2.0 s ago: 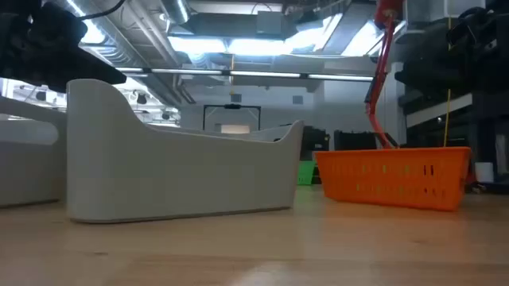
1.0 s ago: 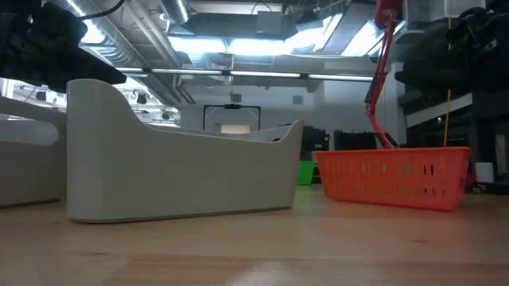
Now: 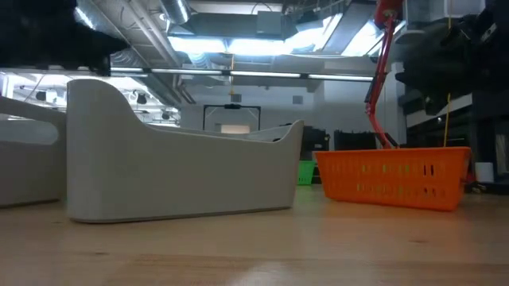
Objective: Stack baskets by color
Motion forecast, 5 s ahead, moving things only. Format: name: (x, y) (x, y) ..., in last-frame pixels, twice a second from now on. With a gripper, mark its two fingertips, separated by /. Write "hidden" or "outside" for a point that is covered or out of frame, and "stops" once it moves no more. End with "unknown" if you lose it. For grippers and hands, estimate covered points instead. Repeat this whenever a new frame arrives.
green plastic basket: (380, 173) (380, 173) (380, 173) (380, 173) (380, 173) (380, 173) (380, 173) (321, 136) (275, 86) (286, 141) (286, 145)
robot's left gripper: (130, 37)/(126, 34) outside (137, 35)/(138, 33) (151, 24)/(151, 21) (189, 47)/(190, 46) (191, 57)/(193, 56) stops
robot's right gripper: (404, 66)/(396, 77) outside (355, 62)/(356, 67) (352, 122)/(355, 124) (343, 142)/(347, 144) (349, 171)/(354, 172) (351, 171)/(351, 172) (305, 121)/(305, 121) (270, 82)/(270, 82) (281, 138)/(281, 138) (281, 144)/(281, 143)

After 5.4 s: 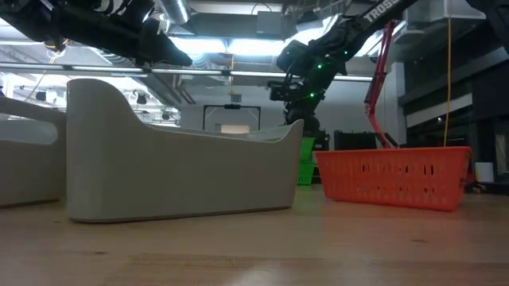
orange plastic basket: (391, 178) (391, 178) (391, 178) (391, 178) (391, 178) (375, 177) (321, 174) (283, 173) stops
green plastic basket: (285, 149) (285, 151) (285, 160) (285, 169) (285, 169) (285, 169) hidden hidden hidden hidden hidden
robot's left gripper: (191, 61)/(192, 60) (190, 65)/(191, 64) (190, 65)/(191, 65) (190, 65)/(191, 65) (190, 65)/(191, 65) (190, 65)/(191, 65) (190, 66)/(191, 65) (195, 74)/(196, 73) (195, 125)/(196, 125) (197, 133)/(199, 132) (192, 154)/(195, 152)
robot's right gripper: (279, 144)/(279, 143) (282, 144)/(282, 143) (281, 144)/(281, 142) (288, 125)/(289, 126) (388, 130)/(388, 132) (356, 180)/(357, 181) (259, 155)/(262, 155) (281, 152)/(284, 151) (346, 89)/(350, 87) (375, 115)/(380, 114) (367, 116)/(371, 115)

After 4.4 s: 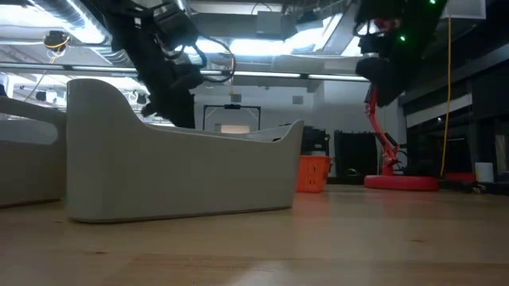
orange plastic basket: (283, 173) (285, 174) (288, 174) (293, 174) (297, 174) (298, 174) (299, 174) (310, 174) (324, 175) stops
orange plastic basket: hidden hidden hidden hidden hidden hidden (208, 147) (211, 145) (213, 139) (207, 119) (206, 133)
robot's left gripper: (193, 133)/(195, 132) (193, 149)/(196, 148) (197, 157)/(201, 156) (204, 154)/(208, 152) (206, 154)/(209, 152) (200, 158)/(204, 156) (199, 159)/(202, 158) (202, 168)/(202, 168) (209, 118)/(209, 118) (207, 86)/(207, 86) (205, 125)/(205, 125)
robot's right gripper: (378, 110)/(383, 108) (367, 116)/(372, 115) (367, 116)/(371, 115) (367, 116)/(371, 115) (367, 116)/(371, 115) (373, 124)/(376, 123) (366, 121)/(371, 121) stops

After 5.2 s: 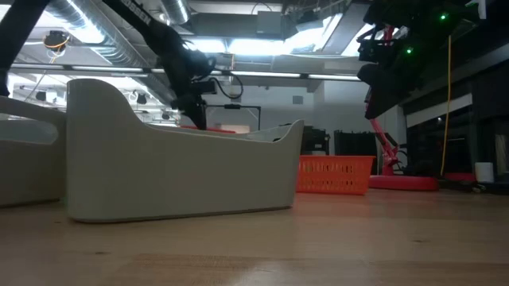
robot's left gripper: (206, 131)/(206, 131) (210, 130)/(209, 130) (215, 126)/(215, 127) (219, 140)/(218, 142) (210, 152)/(210, 153) (241, 162)/(241, 162) (226, 149)/(226, 150) (225, 154)/(225, 154) (224, 159)/(224, 159) (224, 158)/(224, 158) (215, 153)/(215, 153)

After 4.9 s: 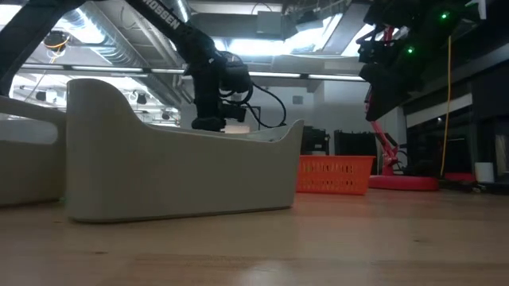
orange plastic basket: (324, 175) (324, 175) (324, 175) (324, 175) (324, 175) (329, 175) (342, 175) (355, 175) (360, 175) stops
robot's left gripper: (217, 159)/(217, 160) (185, 113)/(185, 113) (85, 149)/(84, 148) (217, 153)/(217, 153) (234, 127)/(234, 127) (163, 137)/(163, 137) (207, 166)/(207, 167) (222, 143)/(222, 143) (190, 103)/(190, 103) (182, 107)/(183, 108) (181, 108)/(182, 108)
robot's right gripper: (366, 123)/(370, 122) (363, 121)/(366, 121) (362, 121)/(366, 121) (359, 119)/(363, 119) (359, 120)/(363, 120) (358, 119)/(362, 119) (357, 119)/(360, 119) (325, 93)/(328, 95) (289, 87)/(289, 91) (260, 121)/(257, 120) (242, 148)/(232, 141)

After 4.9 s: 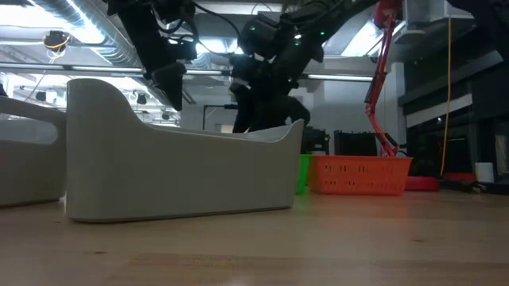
orange plastic basket: (360, 175) (360, 175) (360, 175) (364, 175) (369, 175) (374, 176) stops
green plastic basket: (269, 173) (269, 173) (269, 173) (271, 149) (273, 126) (275, 102) (285, 130) (286, 148) (286, 152) (287, 156) (287, 161)
robot's left gripper: (181, 108)/(182, 108) (181, 108)/(182, 108) (181, 108)/(182, 108) (181, 108)/(182, 108) (181, 108)/(182, 108) (163, 107)/(163, 108) (143, 104)/(144, 104) stops
robot's right gripper: (241, 144)/(232, 138) (245, 150)/(232, 141) (242, 171)/(227, 162) (241, 169)/(240, 168) (262, 84)/(262, 84) (278, 96)/(278, 96) (286, 130)/(286, 130) (288, 134)/(288, 134) (285, 130)/(285, 129) (282, 144)/(282, 140) (276, 142)/(276, 139)

